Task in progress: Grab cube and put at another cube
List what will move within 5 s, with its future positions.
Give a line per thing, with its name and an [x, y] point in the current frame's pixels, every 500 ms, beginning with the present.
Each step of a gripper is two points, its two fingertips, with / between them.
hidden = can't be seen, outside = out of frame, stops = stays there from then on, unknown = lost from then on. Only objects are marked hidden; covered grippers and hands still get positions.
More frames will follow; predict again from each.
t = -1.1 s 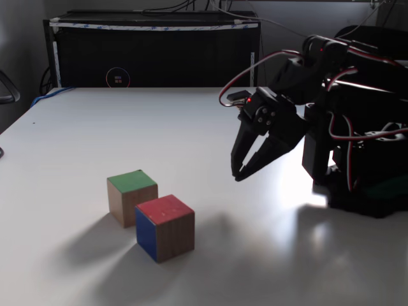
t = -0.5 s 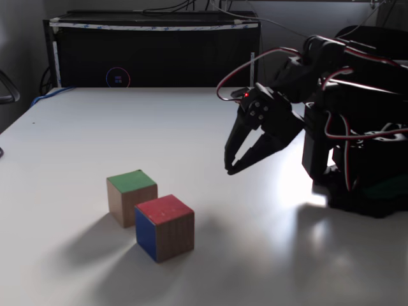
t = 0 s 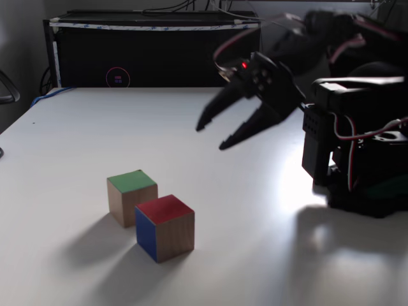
green-topped wooden cube: [133, 198] [133, 198] [133, 198] [133, 198] [133, 198] [133, 198] [136, 197] [135, 186] [140, 166] [155, 160] [167, 165]
gripper: [220, 152]/[202, 138] [186, 126]/[155, 113] [171, 142]/[125, 138] [155, 169]/[100, 177] [156, 185]/[103, 200] [153, 185]/[103, 199] [155, 195]/[113, 209] [153, 194]/[121, 205] [152, 170]/[117, 178] [184, 162]/[148, 172] [189, 168]/[154, 179]

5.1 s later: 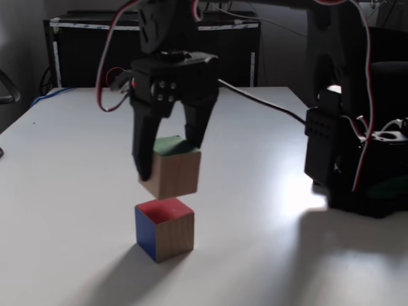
green-topped wooden cube: [170, 166] [169, 173] [169, 181] [169, 189] [166, 191] stops
gripper: [187, 170]/[151, 180] [185, 177]/[149, 189] [187, 188]/[151, 201] [186, 194]/[150, 208] [184, 201]/[137, 220] [185, 189]/[128, 212] [194, 145]/[132, 154] [200, 90]/[160, 65] [209, 125]/[196, 108] [205, 155]/[205, 155] [227, 179]/[227, 179]

